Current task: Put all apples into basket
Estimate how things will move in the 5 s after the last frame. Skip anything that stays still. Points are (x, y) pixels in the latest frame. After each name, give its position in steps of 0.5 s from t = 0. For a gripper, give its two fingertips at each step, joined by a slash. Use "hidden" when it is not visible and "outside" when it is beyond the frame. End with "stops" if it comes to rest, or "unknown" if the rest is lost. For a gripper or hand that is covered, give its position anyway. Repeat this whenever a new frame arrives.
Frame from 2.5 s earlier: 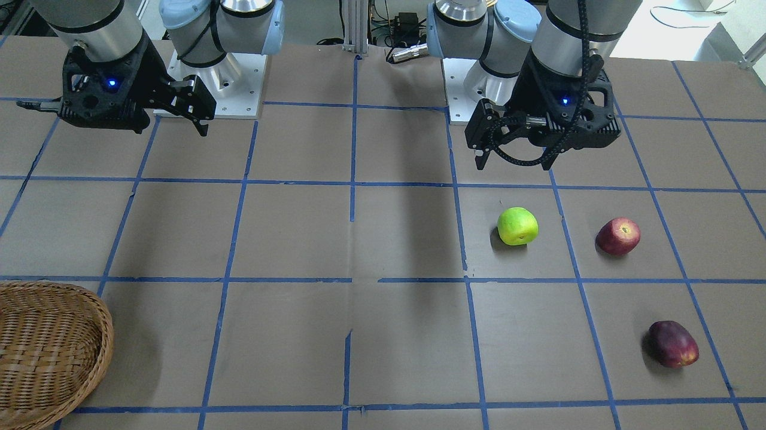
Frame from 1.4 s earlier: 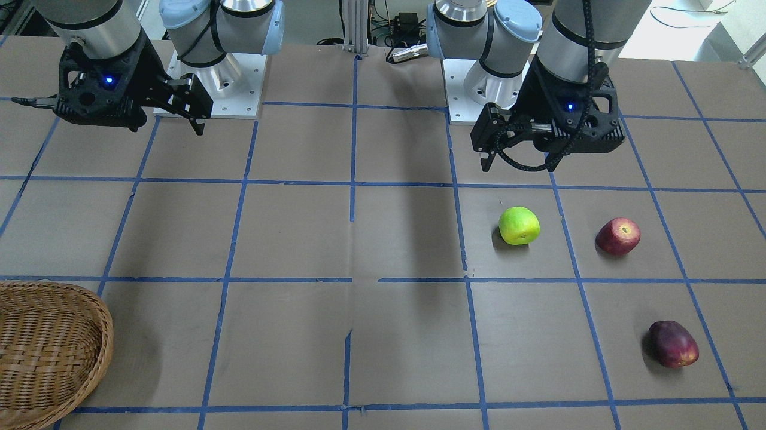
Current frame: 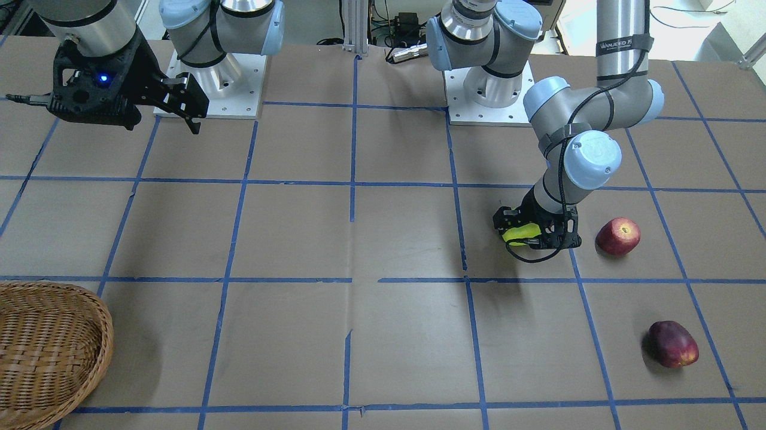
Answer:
green apple: (519, 229) (461, 243) (403, 257) (351, 269) (350, 267) (349, 266) (349, 266) (349, 266) (343, 268) (303, 278) (187, 301)
red apple: (619, 237) (619, 237) (619, 237) (619, 237) (619, 237) (619, 237) (619, 237) (619, 237) (616, 239) (597, 250) (525, 263)
robot's left gripper: (534, 229)/(499, 230) (505, 238)/(472, 245) (396, 246)/(361, 257) (374, 259)/(334, 271) (448, 258)/(402, 270) (608, 243)/(556, 244) (670, 234)/(625, 229) (638, 237)/(600, 232) (629, 237)/(593, 233) (629, 251)/(597, 248) (543, 262)/(509, 266)
robot's right gripper: (196, 131)/(137, 127) (195, 131)/(136, 127) (195, 132)/(136, 128) (199, 141)/(142, 137) (215, 174)/(161, 172) (289, 203)/(238, 213) (351, 231)/(308, 250) (360, 248)/(320, 268) (364, 255)/(326, 274) (353, 271)/(318, 287) (218, 309)/(168, 316)

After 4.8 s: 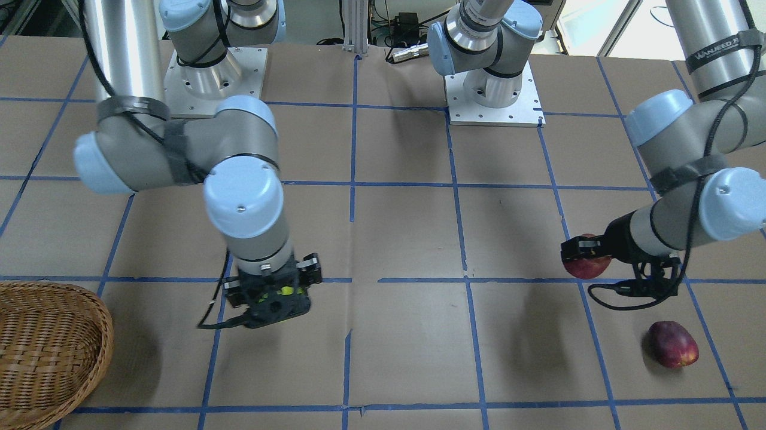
green apple: (280, 284) (67, 322) hidden hidden hidden hidden hidden hidden hidden hidden hidden
red apple: (586, 257) (445, 270) (399, 272) (370, 271) (357, 271) (357, 271) (357, 271) (356, 271) (349, 276) (342, 280) (316, 288)
dark purple-red apple: (673, 344) (673, 344) (673, 344) (673, 344) (673, 344) (673, 344) (675, 343) (675, 342) (639, 334) (603, 325) (558, 315)
robot's left gripper: (597, 256)/(564, 257) (460, 265)/(425, 274) (372, 256)/(339, 265) (392, 263)/(349, 276) (512, 285)/(466, 296) (645, 318)/(597, 317) (714, 353)/(663, 348) (700, 355)/(654, 351) (693, 353)/(650, 349) (662, 349)/(623, 342) (569, 323)/(529, 323)
robot's right gripper: (305, 290)/(262, 302) (99, 324)/(44, 323) outside outside outside (35, 321)/outside (226, 295)/(169, 299) (346, 277)/(299, 272) (373, 270)/(330, 263) (373, 270)/(337, 264) (336, 282)/(301, 274)

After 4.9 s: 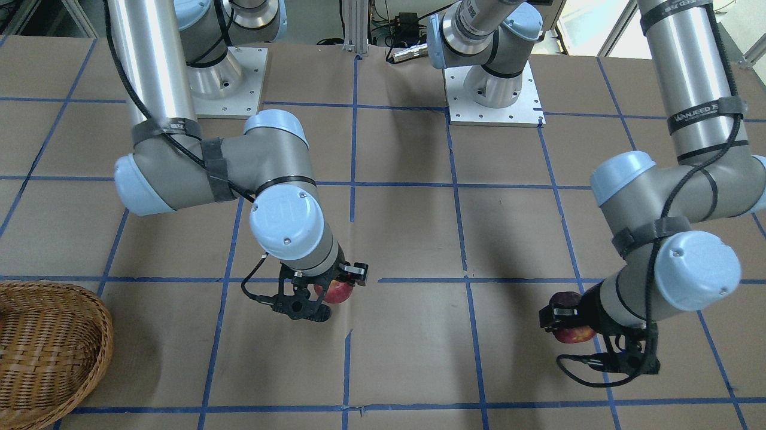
red apple: (336, 284) (196, 308) (55, 332) (9, 343) (5, 348) stops
dark purple-red apple: (572, 318) (475, 299) (377, 280) (346, 274) (346, 274) (346, 274) (346, 274) (346, 274) (343, 277) (336, 286) (208, 284)
robot's left gripper: (586, 328)/(546, 326) (453, 300)/(416, 307) (372, 272)/(337, 280) (384, 268)/(338, 277) (468, 215)/(416, 218) (530, 152)/(474, 154) (536, 145)/(479, 147) stops
robot's right gripper: (348, 280)/(314, 272) (177, 306)/(136, 295) (44, 322)/outside (12, 343)/outside (12, 337)/outside (172, 294)/(110, 300) (319, 257)/(272, 274) (356, 251)/(314, 270) (365, 267)/(326, 286) (358, 280)/(324, 295) (246, 284)/(199, 293)

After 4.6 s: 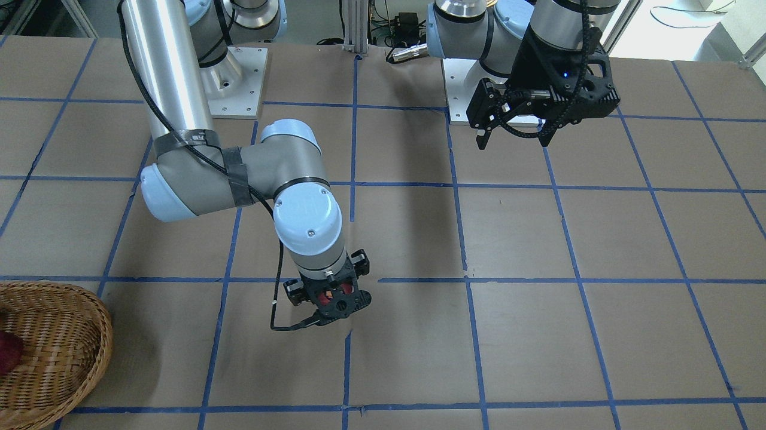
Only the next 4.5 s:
dark purple-red apple: (334, 288) (159, 283) (64, 306) (31, 351) (21, 369) (15, 381) (12, 387) stops
robot's right gripper: (346, 282)/(311, 297) (190, 286)/(140, 291) (71, 313)/(19, 312) (62, 348)/(6, 348) (61, 326)/outside (138, 255)/(75, 253) (231, 187)/(171, 181) (227, 163)/(168, 159) (214, 165)/(155, 161) (205, 159)/(145, 155)

